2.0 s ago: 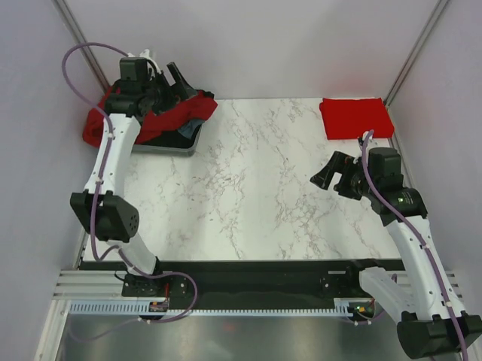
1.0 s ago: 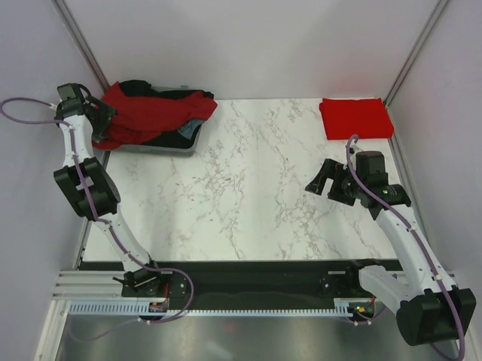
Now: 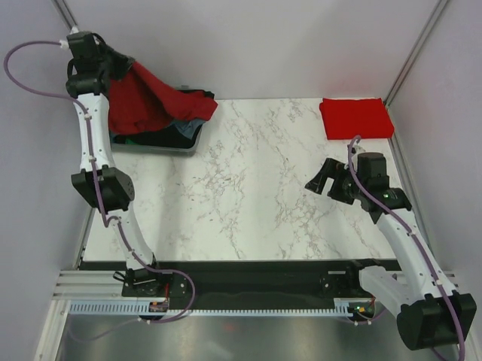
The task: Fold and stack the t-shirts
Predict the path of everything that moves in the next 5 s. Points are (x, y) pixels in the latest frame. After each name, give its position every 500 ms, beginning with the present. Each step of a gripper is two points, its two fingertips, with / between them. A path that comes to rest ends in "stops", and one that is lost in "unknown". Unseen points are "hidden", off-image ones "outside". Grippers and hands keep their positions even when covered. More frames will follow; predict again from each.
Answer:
dark red t-shirt: (149, 101) (202, 84) (237, 188) (245, 211) (245, 211) (245, 211) (245, 204) (286, 139) (291, 166) (287, 186) (286, 173)
robot's left gripper: (132, 59)/(132, 59) (177, 28)/(177, 28) (184, 177)/(204, 167) (170, 192)/(192, 182) (166, 200)/(187, 191) (165, 200)/(187, 191) (165, 200)/(186, 192) (160, 197)/(180, 189) (184, 196)/(205, 190) (232, 185)/(252, 181) (252, 178)/(252, 178)
robot's right gripper: (307, 186)/(327, 193) (318, 172)/(340, 180) (315, 179)/(337, 189) (274, 188)/(295, 192) (252, 179)/(268, 177) (259, 175)/(261, 174) (259, 155)/(259, 155) (353, 106)/(353, 106) (332, 172)/(332, 172) (329, 168)/(329, 168) (325, 156)/(325, 156)

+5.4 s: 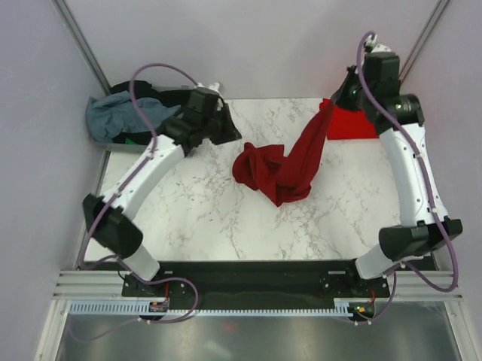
dark red t-shirt: (285, 164) (300, 158) (300, 158) (300, 159) (291, 140) (273, 161) (260, 197) (256, 208) (255, 209) (255, 209) (255, 187)
robot's left gripper: (239, 136)/(239, 136) (190, 178)/(206, 174) (224, 174)/(244, 170) (240, 166)/(249, 164) (242, 145)/(242, 145) (182, 143)/(182, 143) (170, 218)/(187, 215) (211, 159)/(227, 157) (219, 143)/(233, 141) (231, 150)/(241, 149) (236, 143)/(236, 143)
robot's right gripper: (335, 97)/(335, 97) (361, 134)/(361, 134) (351, 150)/(351, 150) (344, 150)/(344, 150) (344, 135)/(344, 135) (386, 110)/(386, 110) (368, 149)/(368, 149) (328, 163)/(328, 163) (324, 164)/(324, 164) (323, 165)/(323, 165) (324, 160)/(324, 160)

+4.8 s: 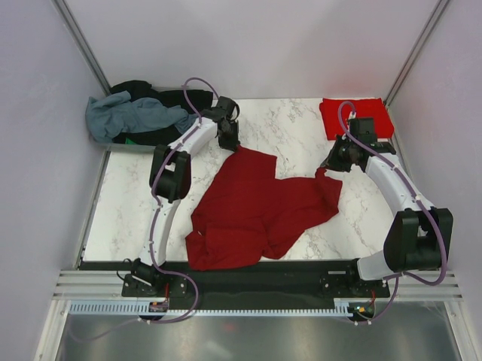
dark red t-shirt: (255, 209) (255, 162) (260, 139) (271, 198) (262, 218) (255, 201) (255, 203) (255, 203) (255, 201) (261, 188) (261, 182)
robot's left gripper: (237, 151)/(237, 151) (224, 99)/(224, 99) (133, 93)/(133, 93) (65, 143)/(65, 143) (184, 49)/(184, 49) (217, 96)/(232, 89) (201, 121)/(220, 114) (182, 201)/(206, 196) (194, 223)/(216, 218) (209, 199)/(227, 193) (201, 191)/(221, 186)
robot's right gripper: (323, 166)/(323, 166) (332, 119)/(332, 119) (403, 99)/(403, 99) outside (414, 101)/(414, 101) (350, 110)/(373, 121) (300, 141)/(321, 149) (288, 176)/(310, 185) (298, 194)/(321, 203) (304, 171)/(326, 180) (307, 151)/(329, 159)

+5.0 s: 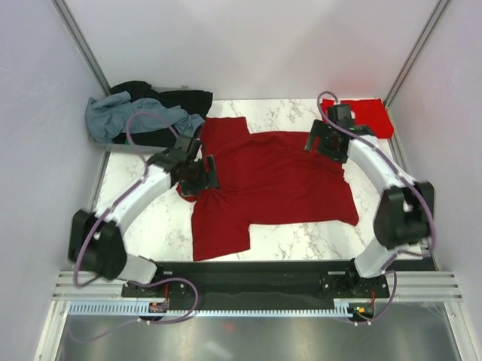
dark red t-shirt: (261, 181) (261, 181) (261, 181) (261, 180) (262, 176) (261, 173) (258, 176) (255, 183) (252, 188) (252, 135) (266, 171)
robot's left gripper: (200, 193)/(220, 188) (188, 251)/(208, 245) (198, 258)/(202, 256) (208, 238)/(208, 238) (204, 227)/(204, 227) (191, 218)/(191, 218) (177, 217)/(177, 217) (167, 214)/(167, 214) (177, 217)/(177, 217) (169, 100)/(169, 100) (166, 202)/(166, 202)
robot's right gripper: (309, 151)/(332, 159) (334, 194)/(355, 209) (343, 197)/(362, 215) (341, 211)/(353, 223) (348, 215)/(348, 215) (358, 199)/(358, 199) (352, 211)/(352, 211) (354, 205)/(354, 205) (348, 203)/(348, 203) (372, 94)/(372, 94) (360, 197)/(360, 197)

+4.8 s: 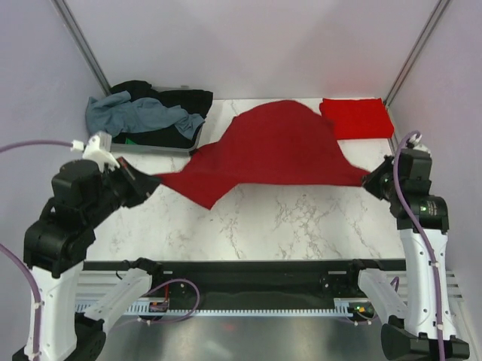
dark red t-shirt: (269, 151) (265, 191) (267, 202) (267, 203) (267, 203) (266, 192) (263, 170) (263, 169) (262, 164) (260, 151) (265, 156)
robot's left gripper: (160, 178)/(160, 178) (175, 229)/(175, 229) (194, 205)/(194, 205) (189, 179)/(209, 174) (184, 240)/(202, 230) (196, 217)/(205, 210) (184, 184)/(197, 174) (179, 213)/(195, 200) (180, 215)/(193, 205) (190, 168)/(190, 168) (173, 145)/(173, 145)
robot's right gripper: (363, 178)/(363, 178) (365, 214)/(365, 214) (355, 218)/(355, 218) (341, 200)/(360, 218) (333, 213)/(351, 232) (331, 192)/(348, 209) (346, 170)/(365, 186) (341, 198)/(355, 209) (346, 199)/(347, 200) (346, 170)/(346, 170) (371, 151)/(371, 151)

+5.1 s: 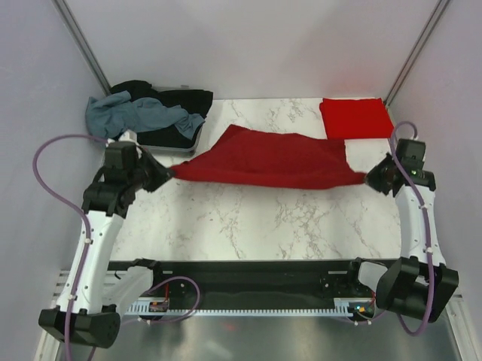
dark red t-shirt: (267, 159) (261, 196) (259, 190) (255, 171) (254, 162) (259, 195) (257, 198) (259, 198) (273, 196) stops
robot's left gripper: (173, 173)/(173, 173) (170, 214)/(170, 214) (175, 209)/(175, 209) (164, 85)/(164, 85) (178, 217)/(178, 217) (178, 237)/(186, 223) (166, 182)/(179, 171) (189, 178)/(202, 171) (198, 171)/(212, 165) (219, 129)/(233, 127) (217, 136)/(229, 134)
robot's right gripper: (365, 180)/(365, 180) (358, 219)/(358, 219) (351, 205)/(351, 205) (368, 101)/(368, 101) (348, 202)/(348, 202) (346, 203)/(358, 225) (322, 155)/(341, 170) (287, 179)/(304, 190) (311, 176)/(324, 192) (300, 180)/(318, 191) (301, 183)/(320, 191)

